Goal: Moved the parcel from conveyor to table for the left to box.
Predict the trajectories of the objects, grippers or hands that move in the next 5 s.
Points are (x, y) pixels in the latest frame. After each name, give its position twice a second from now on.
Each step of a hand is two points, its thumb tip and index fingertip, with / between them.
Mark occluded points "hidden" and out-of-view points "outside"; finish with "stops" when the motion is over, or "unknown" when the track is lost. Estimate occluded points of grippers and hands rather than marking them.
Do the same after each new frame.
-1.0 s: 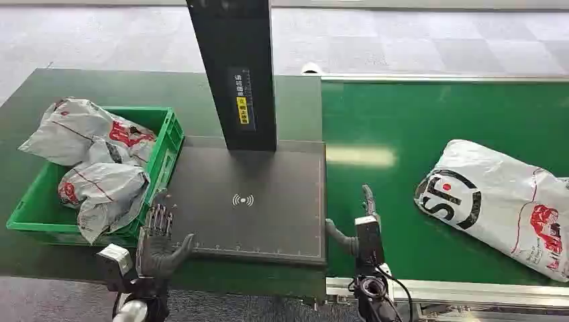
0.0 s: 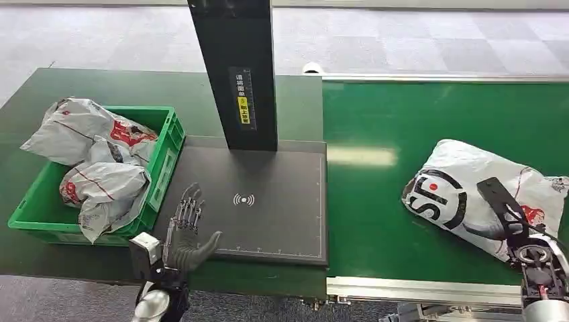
white SF plastic parcel: (485, 198) (477, 200) (470, 196) (458, 188) (408, 133) (325, 147) (236, 181) (223, 187) (244, 200) (246, 200) (250, 199)
left robot hand: (219, 233)/(195, 185) (205, 229)/(177, 184) (201, 228)/(171, 183) (196, 228)/(164, 184) (184, 231)/(146, 185) (159, 218)/(109, 170) (132, 201)/(67, 152) (122, 199)/(51, 151) (124, 199)/(58, 152) (156, 207)/(104, 157) (233, 224)/(213, 165)
right robot hand: (465, 226)/(506, 189) (476, 236)/(503, 197) (477, 229)/(488, 197) (456, 216)/(467, 186) (427, 162)/(445, 128) (350, 173)/(363, 141) (261, 202)/(266, 175) (253, 204)/(256, 174) (256, 212)/(267, 156) (282, 199)/(312, 137) (365, 175)/(429, 88)

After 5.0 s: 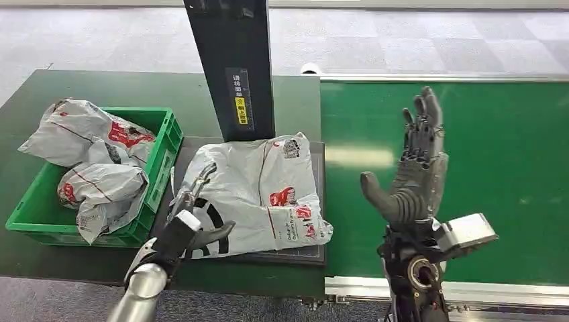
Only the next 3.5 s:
white SF plastic parcel: (250, 199) (269, 189) (274, 185) (274, 157) (57, 175) (53, 85) (72, 107) (71, 99)
left robot hand: (233, 224)/(213, 165) (267, 219)/(269, 175) (277, 219)/(285, 178) (252, 174)/(240, 153) (81, 207)/(44, 179) (66, 103)/(29, 91) (102, 114)/(72, 103) (99, 101)/(49, 64)
right robot hand: (365, 175)/(429, 88) (399, 184)/(485, 110) (401, 191)/(483, 121) (407, 197)/(488, 134) (413, 211)/(494, 155) (405, 209)/(479, 150) (398, 207)/(466, 148) (391, 205)/(453, 149)

